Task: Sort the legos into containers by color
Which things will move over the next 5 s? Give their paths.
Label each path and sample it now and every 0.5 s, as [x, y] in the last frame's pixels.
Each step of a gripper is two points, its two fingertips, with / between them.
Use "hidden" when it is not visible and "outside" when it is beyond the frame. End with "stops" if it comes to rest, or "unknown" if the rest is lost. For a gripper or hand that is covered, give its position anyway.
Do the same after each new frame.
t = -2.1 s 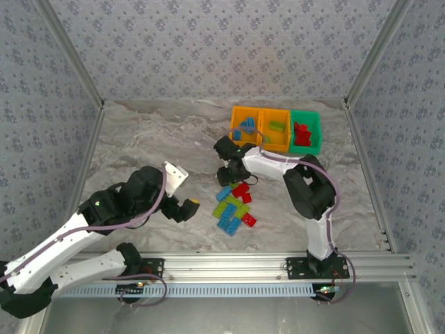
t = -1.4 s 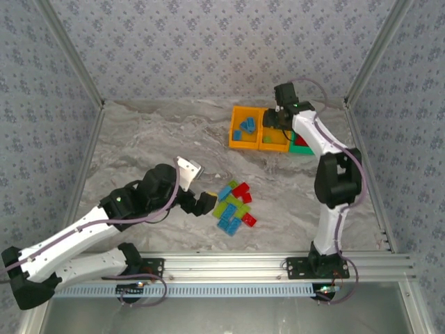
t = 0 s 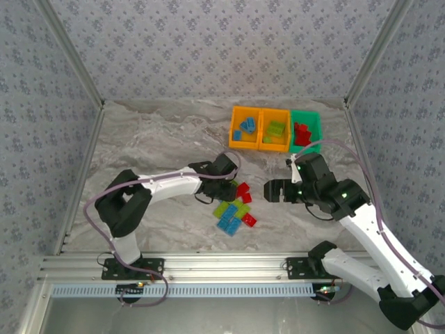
robot's left gripper: [219, 193]/[231, 195] [221, 191]/[225, 193] [244, 133]/[250, 134] [243, 117]/[254, 120] [221, 131]/[236, 135] [196, 174]/[215, 190] [193, 192]/[211, 213] [193, 191]/[212, 212] [197, 188]/[216, 207] [193, 190]/[215, 204] [210, 194]/[233, 205]
robot's right gripper: [267, 190]/[291, 190] [264, 189]/[287, 189] [263, 187]/[285, 188] [273, 192]/[296, 193] [271, 195]/[294, 196] [244, 201]/[267, 200] [240, 197]/[254, 198] [245, 196]/[252, 196] [293, 155]/[299, 158] [301, 125]/[312, 131] [297, 144]/[317, 154]

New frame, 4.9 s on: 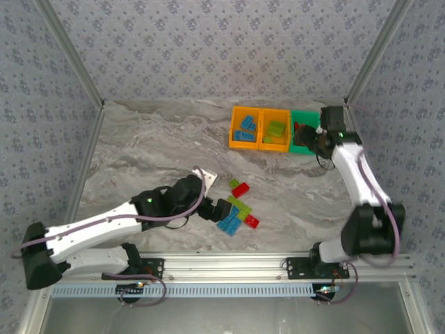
long red lego brick: [241, 189] [241, 189] hidden hidden [271, 157] [301, 127] [302, 130] [303, 134] stops
robot's left gripper: [206, 192]/[228, 204] [227, 190]/[244, 196] [234, 190]/[244, 194] [234, 192]/[240, 195] [270, 155]/[276, 158] [290, 135]/[296, 138] [287, 124]/[302, 129] [276, 102]/[294, 110] [245, 83]/[269, 99] [188, 114]/[215, 130] [191, 184]/[212, 199]
robot's right gripper: [299, 138]/[316, 147] [290, 183]/[315, 191] [287, 185]/[311, 193] [284, 185]/[306, 194] [286, 179]/[307, 188] [293, 184]/[314, 194] [297, 191]/[318, 202] [294, 193]/[315, 204] [274, 193]/[295, 202] [240, 186]/[262, 188] [228, 178]/[239, 178]

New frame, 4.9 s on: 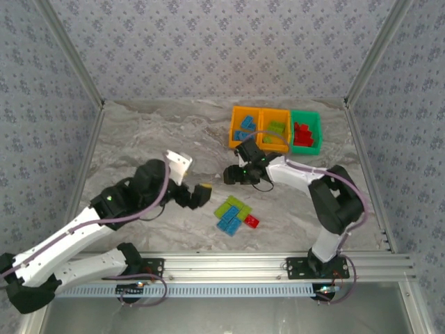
long green lego brick: [222, 209] [222, 209] [222, 209] [222, 209] [222, 209] [215, 204] [207, 201] [207, 201] [207, 201] hidden hidden
robot's left gripper: [187, 172]/[210, 186] [192, 194]/[213, 208] [196, 194]/[218, 207] [192, 197]/[217, 203] [206, 201]/[221, 203] [214, 202]/[223, 203] [198, 191]/[212, 191] [147, 177]/[168, 175] [137, 189]/[165, 189] [149, 195]/[175, 197] [169, 196]/[192, 198]
robot's right gripper: [228, 179]/[242, 179] [234, 179]/[239, 179] [272, 132]/[277, 133] [271, 119]/[284, 123] [263, 179]/[281, 179] [264, 191]/[282, 193] [250, 193]/[269, 193] [205, 201]/[225, 200] [199, 200]/[215, 201] [213, 192]/[220, 193] [274, 120]/[282, 122]

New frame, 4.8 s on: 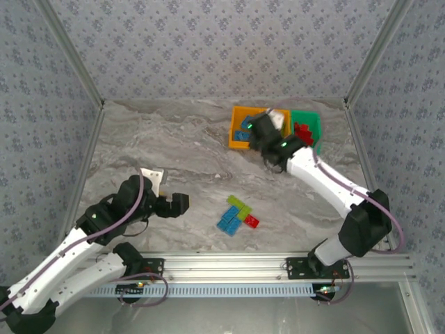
small blue lego brick: [222, 225] [222, 225] [222, 225] hidden hidden hidden hidden hidden [241, 128] stops
long blue lego brick: [234, 226] [234, 226] [234, 226] [234, 226] [244, 235] [254, 244] [254, 244] [254, 244] [254, 244] hidden hidden
robot's left gripper: [164, 194]/[187, 197] [172, 201]/[195, 200] [196, 211]/[215, 216] [214, 219]/[227, 224] [214, 222]/[224, 225] [214, 211]/[221, 214] [231, 140]/[237, 141] [234, 113]/[246, 115] [213, 150]/[226, 154] [189, 198]/[210, 210] [185, 200]/[207, 211]
robot's right gripper: [256, 137]/[263, 139] [268, 120]/[282, 123] [265, 158]/[285, 162] [270, 190]/[291, 193] [270, 192]/[292, 195] [264, 198]/[284, 200] [267, 197]/[287, 200] [271, 202]/[291, 206] [261, 221]/[281, 226] [244, 240]/[266, 244] [245, 240]/[257, 243]

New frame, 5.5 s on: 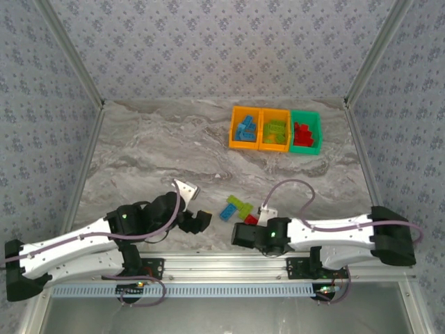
medium red lego brick: [252, 221] [252, 221] [252, 221] [252, 221] [252, 221] hidden hidden hidden [299, 129] stops
robot's left gripper: [187, 201]/[208, 213] [197, 202]/[216, 215] [194, 204]/[214, 216] [191, 203]/[212, 214] [187, 202]/[209, 213] [190, 207]/[211, 217] [195, 214]/[215, 226] [208, 209]/[225, 223] [204, 202]/[225, 215] [202, 203]/[223, 214] [216, 197]/[237, 207]
robot's right gripper: [252, 233]/[260, 235] [263, 168]/[271, 169] [237, 112]/[245, 114] [239, 115]/[253, 119] [260, 173]/[279, 172] [249, 223]/[267, 216] [247, 223]/[253, 220] [269, 183]/[276, 183] [299, 124]/[305, 128] [294, 118]/[306, 124] [282, 161]/[302, 167]

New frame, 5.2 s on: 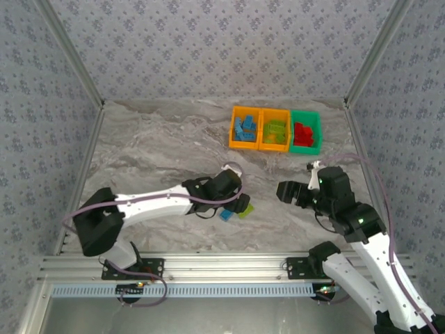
long blue lego brick: [228, 212] hidden hidden hidden [252, 131] stops
robot's left gripper: [224, 191]/[244, 200] [226, 208]/[238, 214] [228, 213]/[235, 216] [238, 147]/[245, 148] [242, 119]/[254, 122] [227, 136]/[241, 139] [205, 190]/[225, 203] [192, 216]/[213, 231] [191, 217]/[213, 231] [194, 216]/[216, 230] [198, 215]/[220, 229]
robot's right gripper: [279, 187]/[299, 191] [276, 196]/[296, 200] [274, 195]/[294, 199] [276, 194]/[296, 198] [276, 193]/[297, 197] [275, 193]/[296, 197] [243, 219]/[266, 219] [236, 212]/[257, 211] [243, 209]/[256, 210] [265, 210]/[272, 211] [275, 149]/[282, 151]

